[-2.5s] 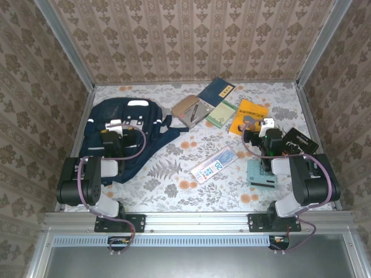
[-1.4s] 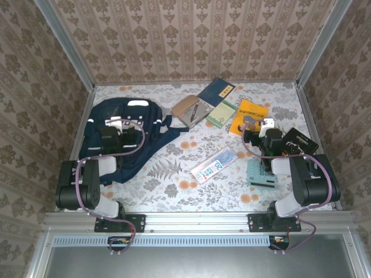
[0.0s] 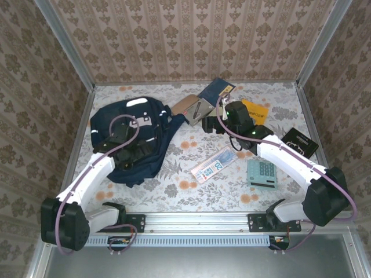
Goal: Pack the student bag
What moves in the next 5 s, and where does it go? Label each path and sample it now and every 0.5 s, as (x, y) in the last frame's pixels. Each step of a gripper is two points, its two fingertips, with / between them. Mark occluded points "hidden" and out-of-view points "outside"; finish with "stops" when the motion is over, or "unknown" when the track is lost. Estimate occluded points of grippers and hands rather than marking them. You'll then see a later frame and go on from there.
navy blue backpack: (132, 139) (132, 139) (132, 139) (133, 140) (134, 143) (134, 144) (134, 144) (136, 144) (134, 144) (132, 150) (132, 150)
robot's left gripper: (129, 160)/(146, 150) (157, 145)/(169, 147) (159, 149)/(159, 149) (151, 139)/(151, 139) (148, 141)/(148, 141) (147, 142)/(147, 142) (147, 142)/(147, 142) (151, 141)/(151, 141) (152, 135)/(156, 135) (151, 129)/(160, 128) (160, 137)/(169, 138)
robot's right gripper: (206, 120)/(226, 118) (206, 124)/(227, 121) (205, 126)/(225, 125) (188, 128)/(196, 127) (163, 131)/(168, 129) (161, 129)/(165, 129) (162, 131)/(163, 131) (165, 130)/(165, 130) (163, 142)/(163, 142) (164, 144)/(164, 144) (181, 158)/(184, 156)

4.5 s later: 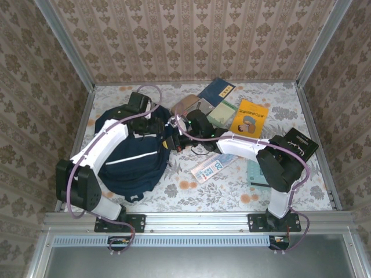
navy blue backpack: (132, 150) (132, 150) (132, 149) (136, 147) (137, 147) (138, 147) (138, 147) stops
robot's left gripper: (151, 129)/(160, 128) (160, 137)/(169, 137) (165, 151)/(168, 152) (165, 138)/(165, 138) (166, 139)/(166, 139) (167, 139)/(167, 139) (167, 136)/(167, 136) (167, 137)/(168, 137) (169, 137)/(169, 137) stops
robot's right gripper: (164, 144)/(164, 144) (181, 158)/(183, 157) (182, 162)/(185, 159) (172, 166)/(176, 162) (168, 158)/(172, 154) (171, 153)/(172, 151) (172, 154)/(172, 154) (169, 156)/(174, 150) (170, 152)/(174, 146) (169, 152)/(169, 152) (170, 152)/(170, 151)

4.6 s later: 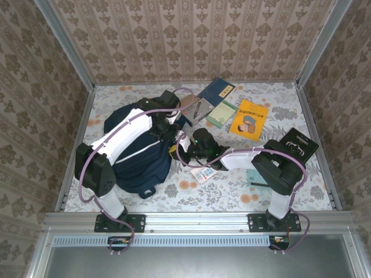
navy blue backpack: (140, 148) (141, 148) (141, 148) (140, 148) (138, 145) (133, 147) (136, 143) (138, 140) (141, 139) (144, 141) (144, 141)
robot's left gripper: (170, 138)/(170, 138) (171, 138)/(171, 138) (172, 137)/(172, 137) (168, 136)/(168, 136) (167, 130)/(168, 130) (159, 119)/(167, 116) (126, 158)/(137, 153) (141, 176)/(150, 170) (147, 174)/(155, 169) (154, 136)/(161, 133) (174, 130)/(182, 128)
robot's right gripper: (169, 152)/(169, 152) (170, 152)/(170, 151) (170, 149)/(170, 149) (170, 153)/(170, 153) (165, 160)/(165, 160) (160, 167)/(160, 167) (169, 160)/(169, 160) (174, 154)/(174, 154) (171, 158)/(171, 158) (176, 163)/(176, 163) (176, 161)/(176, 161)

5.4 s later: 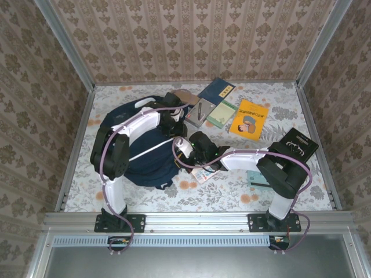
navy blue backpack: (144, 140) (141, 138) (136, 140) (134, 143) stops
robot's left gripper: (179, 137)/(185, 136) (177, 129)/(177, 129) (171, 120)/(171, 120) (168, 112)/(172, 110) (146, 139)/(154, 136) (151, 172)/(158, 170) (152, 178)/(159, 174) (155, 176)/(163, 172) (157, 175)/(162, 172) (157, 176)/(158, 175) (144, 181)/(151, 177)
robot's right gripper: (176, 161)/(176, 161) (176, 160)/(176, 160) (169, 163)/(169, 163) (160, 174)/(164, 168) (170, 150)/(177, 145) (179, 142)/(188, 140) (188, 142)/(197, 141) (192, 147)/(200, 146) (192, 147)/(201, 146) (191, 149)/(199, 147) (170, 149)/(178, 148)

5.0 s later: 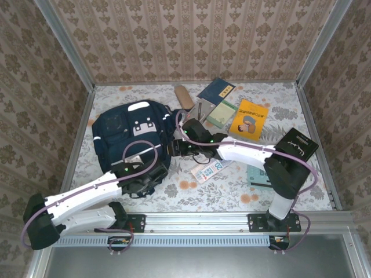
navy blue backpack: (134, 144) (137, 143) (140, 143) (141, 142) (141, 142) (141, 142) (142, 141) (144, 139) (155, 133) (158, 134) (159, 133)
brown glasses case: (184, 98) (184, 98) (184, 98) (184, 98) (184, 98) (184, 98) (184, 98) (184, 96) (184, 91) stops
robot's left gripper: (144, 181)/(151, 177) (131, 185)/(138, 179) (129, 174)/(136, 169) (132, 170)/(140, 166) (144, 174)/(152, 173) (148, 175)/(153, 174) (146, 175)/(146, 175) (133, 173)/(133, 173) (164, 164)/(164, 164) (178, 166)/(178, 166) (168, 164)/(168, 164)
robot's right gripper: (170, 149)/(178, 148) (168, 150)/(169, 150) (173, 151)/(173, 151) (173, 150)/(173, 150) (173, 150)/(173, 150) (173, 150)/(173, 150) (174, 149)/(174, 149) (181, 141)/(183, 141) (185, 134)/(192, 136) (189, 150)/(195, 153) (195, 149)/(195, 149)

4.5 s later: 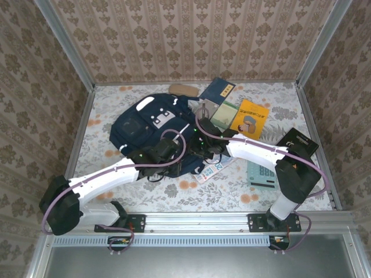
yellow picture book: (249, 119) (249, 119) (249, 119) (249, 119) (249, 119) (249, 119) (249, 119) (248, 126) (248, 132) (248, 136) (248, 137)
robot's left gripper: (178, 166)/(178, 166) (168, 164)/(168, 164) (141, 165)/(141, 165) (131, 163)/(135, 162) (147, 146)/(159, 145) (171, 136)/(185, 138) (199, 126)/(210, 128) (201, 126)/(213, 128) (208, 127)/(218, 128) (224, 135)/(231, 136) (227, 137)/(233, 138)
robot's right gripper: (189, 150)/(195, 153) (195, 149)/(195, 149) (199, 146)/(199, 146) (199, 145)/(199, 145) (203, 137)/(211, 140) (236, 131)/(250, 137) (248, 121)/(250, 122) (240, 120)/(243, 121) (236, 141)/(240, 143) (249, 133)/(258, 137) (254, 135)/(264, 141)

